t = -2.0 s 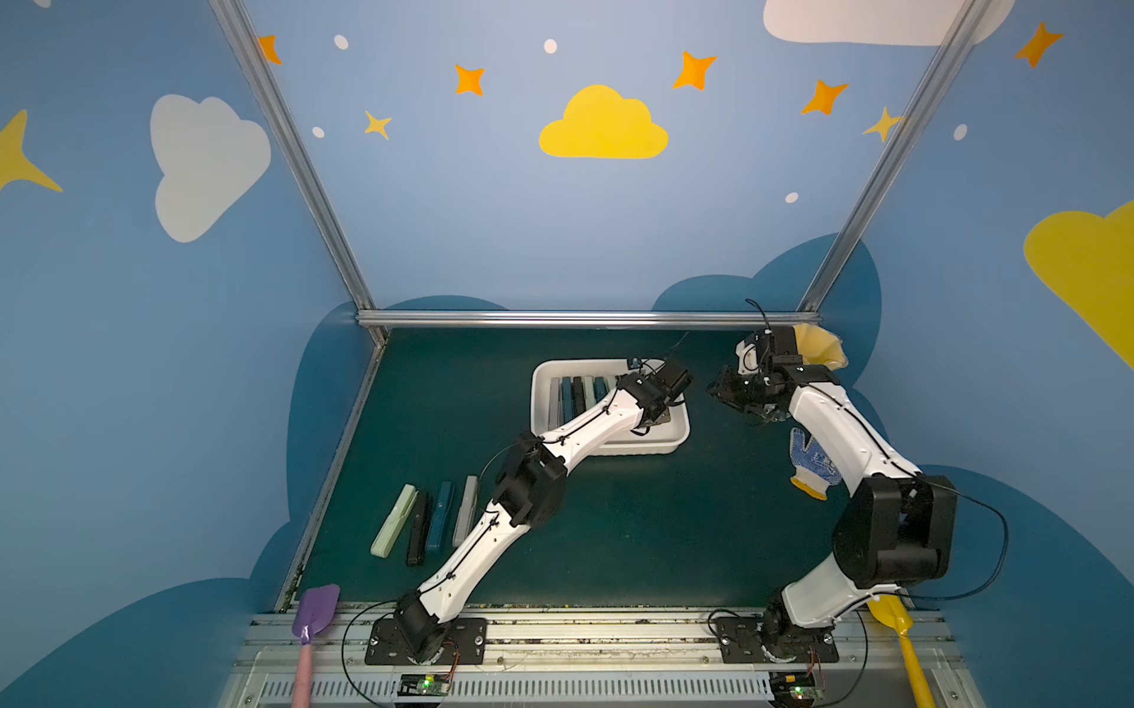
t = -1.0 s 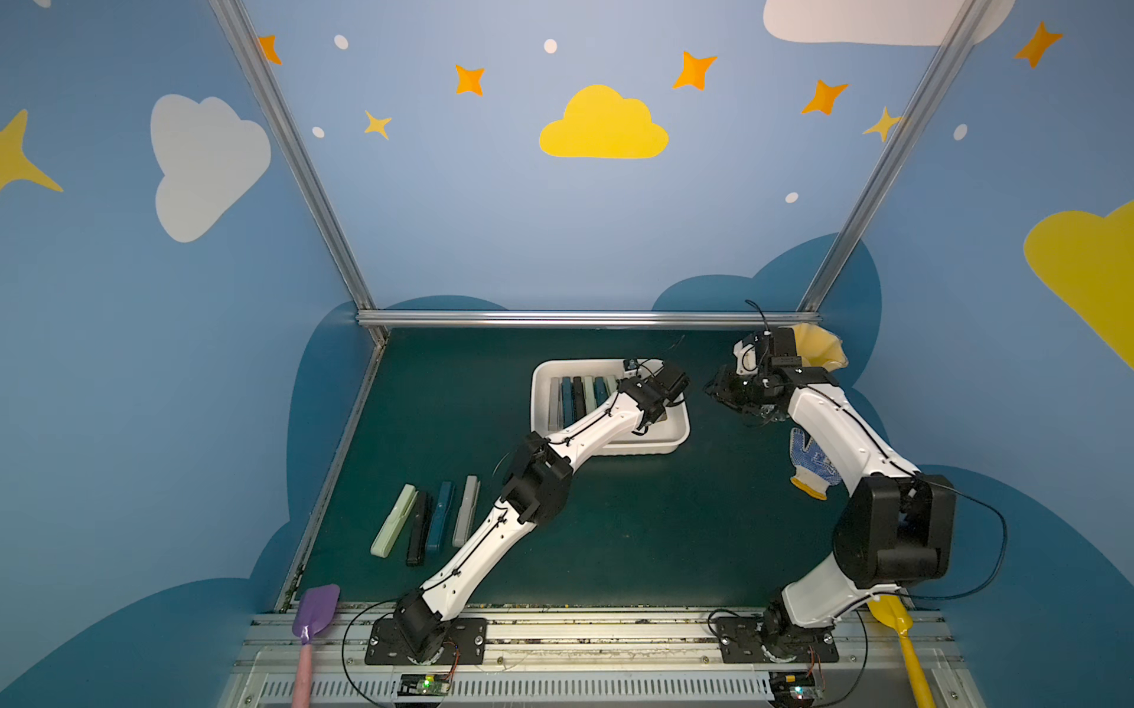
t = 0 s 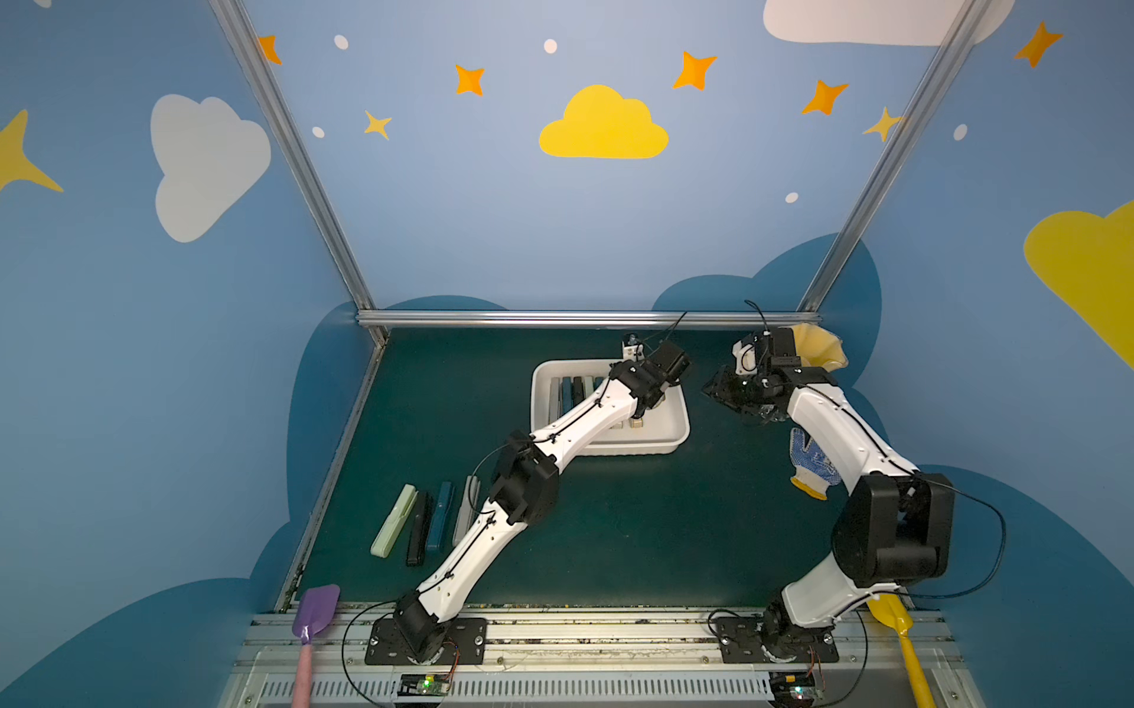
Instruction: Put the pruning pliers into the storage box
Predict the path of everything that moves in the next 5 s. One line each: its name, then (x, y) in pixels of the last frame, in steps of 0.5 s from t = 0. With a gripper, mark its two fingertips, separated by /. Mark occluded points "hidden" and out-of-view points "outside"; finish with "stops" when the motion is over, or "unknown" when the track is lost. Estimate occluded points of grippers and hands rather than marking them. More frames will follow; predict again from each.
gray pruning pliers: (466, 512) hidden hidden hidden hidden hidden hidden (482, 517) (488, 514) (498, 504) hidden
left gripper: (634, 405)/(659, 405) (586, 423)/(611, 422) (502, 496)/(529, 494) (476, 521)/(504, 518) (471, 529)/(500, 525) (467, 536)/(496, 531) (472, 536)/(498, 531) (481, 532)/(502, 527) (489, 527)/(507, 522) (504, 507)/(522, 502) (552, 432)/(567, 431)
right gripper: (703, 386)/(714, 402) (693, 382)/(704, 398) (676, 375)/(688, 390) (673, 373)/(685, 388) (674, 373)/(686, 388) (675, 373)/(687, 388) (675, 373)/(687, 388) (676, 373)/(689, 388) (677, 373)/(689, 388) (679, 374)/(691, 388) (694, 375)/(708, 389)

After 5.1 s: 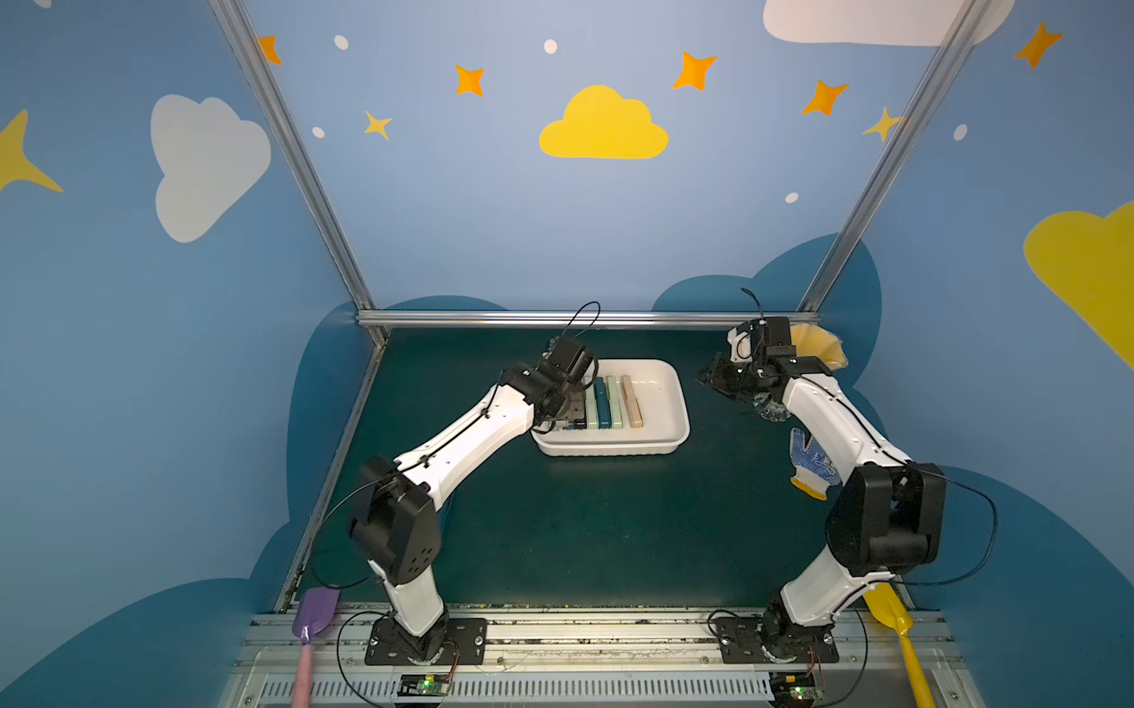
gray pruning pliers: hidden hidden (645, 424) (645, 425) (645, 425) (645, 425) (645, 425) (646, 424) (657, 422) (672, 422) (676, 428)
left gripper: (565, 412)/(579, 412) (618, 408)/(635, 407) (652, 403)/(674, 401) (616, 391)/(642, 388) (516, 388)/(532, 379) (513, 394)/(523, 381) (523, 394)/(531, 379) (529, 396)/(536, 383) stops
right gripper: (698, 375)/(712, 389) (714, 380)/(727, 396) (721, 383)/(733, 399) (699, 390)/(712, 404) (659, 420)/(673, 427) (650, 428)/(665, 435) (643, 431)/(659, 438) (645, 430)/(661, 437) (656, 428)/(671, 435) (669, 427)/(683, 435) (672, 432)/(686, 440)

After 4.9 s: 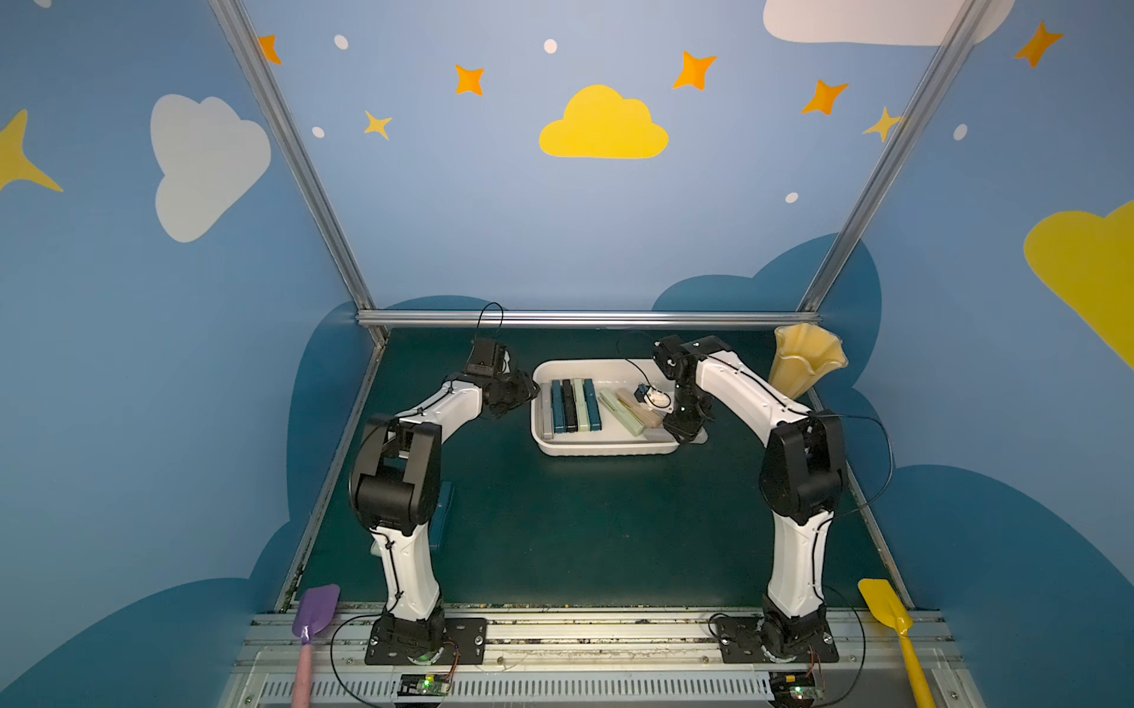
gray pruning pliers: (675, 428) (680, 425) (668, 427) (659, 421) (649, 412) (655, 415) (657, 420) (654, 422) stops
pale green pruning pliers: (622, 412) (622, 412) (622, 412) (622, 412) (606, 395) stops
left gripper: (535, 395)/(539, 384) (537, 393)/(540, 384) (539, 391)/(542, 382) (540, 389)/(544, 381) (540, 389)/(544, 381) (543, 391)/(547, 382) (545, 391)/(549, 382) (546, 391)/(549, 382) (546, 391)/(549, 382) (535, 386)/(536, 374) (522, 379)/(520, 363)
right gripper: (672, 432)/(686, 441) (675, 430)/(689, 439) (662, 431)/(676, 440) (659, 419)/(673, 427) (650, 412)/(666, 419) (656, 417)/(672, 424) (661, 411)/(678, 418) (652, 407)/(670, 412) (634, 406)/(654, 409) (629, 400)/(648, 403) (627, 393)/(646, 395)

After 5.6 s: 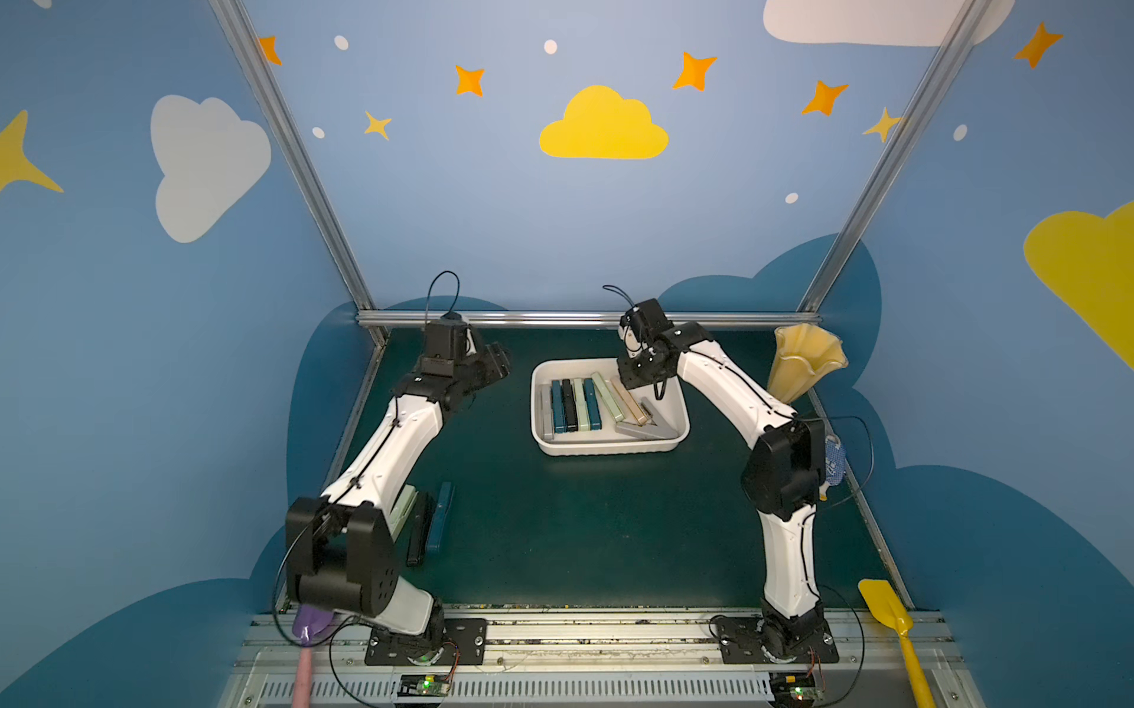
teal pruning pliers: (439, 515) (439, 515) (439, 515) (439, 515) (439, 515) (439, 515) (439, 515) (439, 515) (441, 515) (474, 507) (483, 502)
left gripper: (507, 372)/(500, 350) (437, 426)/(423, 400) (421, 458)/(405, 432) (418, 473)/(400, 445) (422, 476)/(403, 446) (424, 475)/(406, 445) (424, 473)/(408, 443) (420, 467)/(404, 439) (417, 466)/(400, 438) (418, 463)/(402, 434) (426, 463)/(411, 435)
right gripper: (624, 384)/(643, 386) (526, 451)/(545, 458) (464, 489)/(484, 499) (433, 517)/(457, 525) (426, 523)/(453, 530) (429, 522)/(455, 529) (434, 521)/(458, 527) (427, 523)/(448, 528) (431, 523)/(449, 526) (461, 521)/(480, 517) (476, 519)/(494, 512)

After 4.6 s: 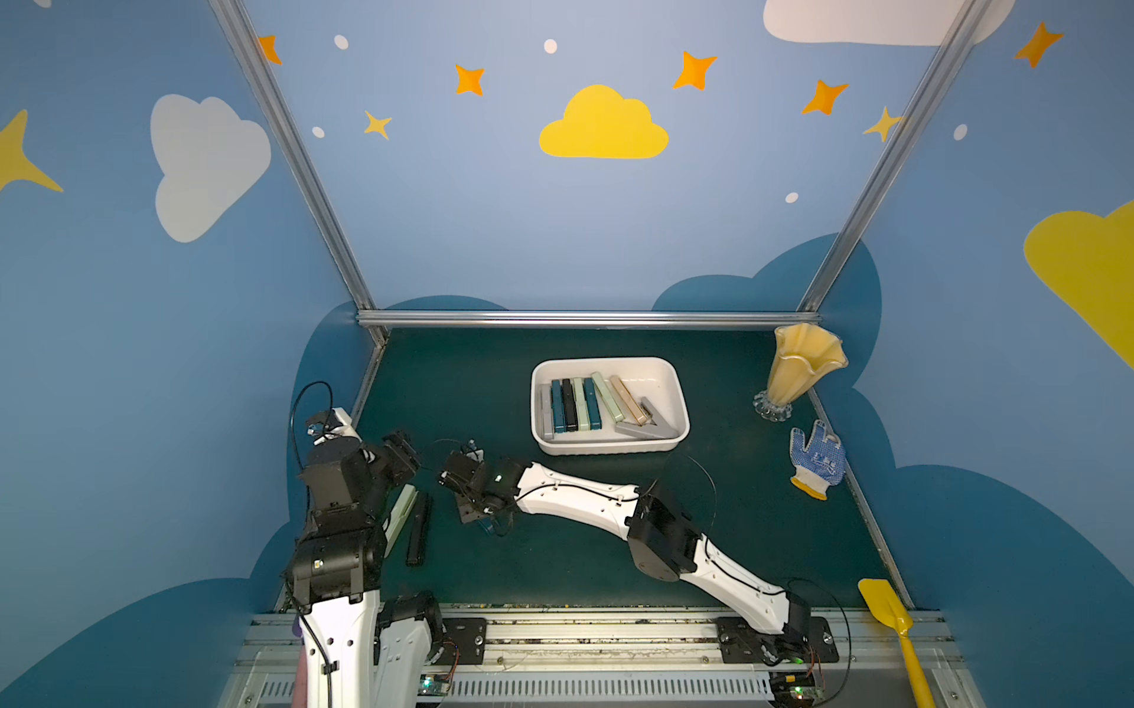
teal pruning pliers: (482, 504) (483, 501) (494, 491) (533, 427) (605, 391) (647, 389) (657, 392) stops
left gripper: (418, 462)/(402, 434) (428, 463)/(413, 435) (434, 464)/(421, 437) (439, 468)/(428, 444) (447, 491)/(455, 471) (450, 504)/(470, 486) (444, 504)/(465, 486) (433, 504)/(456, 485) (425, 516)/(451, 496) (418, 524)/(446, 505) (420, 526)/(447, 509)
right gripper: (468, 520)/(487, 515) (478, 519)/(496, 511) (494, 510)/(511, 500) (537, 453)/(553, 444) (604, 410)/(620, 404) (643, 400)/(659, 396) (653, 402)/(669, 396) (652, 402)/(674, 396) (666, 365)/(685, 374) (659, 360)/(676, 373) (652, 362)/(669, 376)

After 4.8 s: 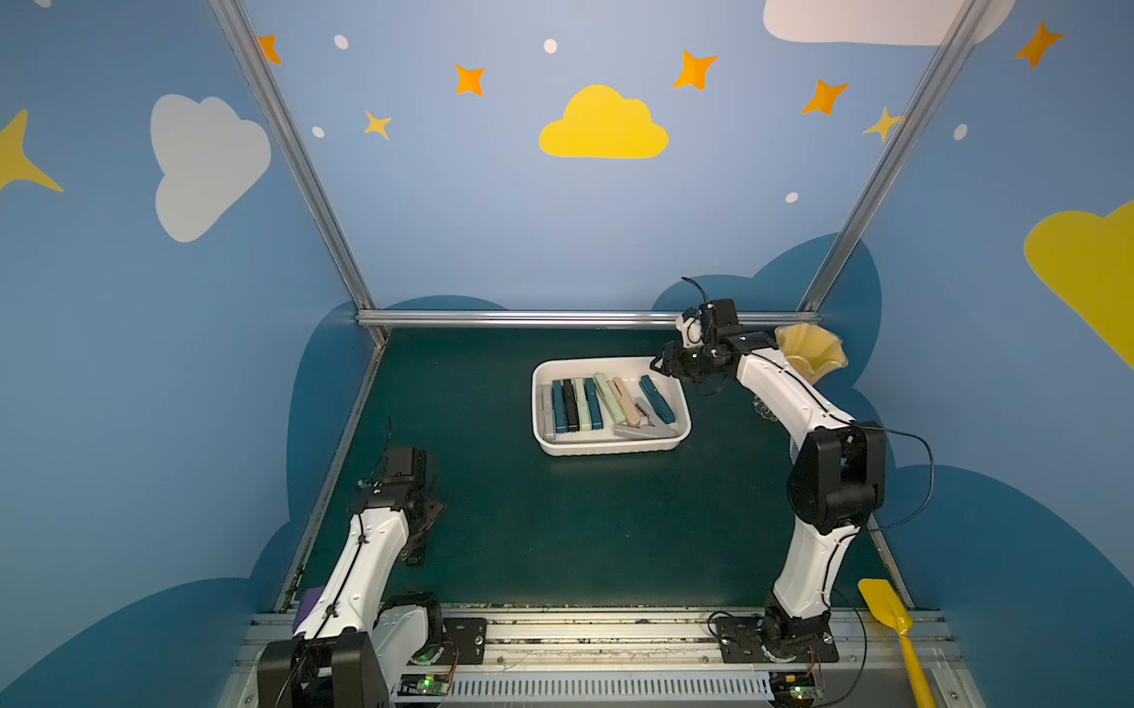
black pruning pliers: (418, 529) (428, 528) (440, 521) (451, 515) (491, 465) (554, 384) (619, 369) (644, 400) stops
left gripper: (415, 527)/(443, 510) (427, 524)/(452, 507) (440, 520)/(461, 507) (450, 520)/(468, 508) (489, 473)/(506, 464) (547, 393)/(563, 390) (610, 377)/(627, 376) (635, 405)/(653, 403) (607, 394)/(628, 392) (559, 372)/(582, 369) (464, 444)/(489, 439)
right gripper: (650, 363)/(668, 377) (654, 360)/(671, 374) (656, 359)/(672, 373) (658, 361)/(674, 376) (670, 363)/(686, 377) (689, 363)/(703, 377) (704, 366)/(718, 381) (709, 374)/(722, 388) (709, 375)/(721, 389) (706, 374)/(718, 388) (698, 372)/(712, 388)

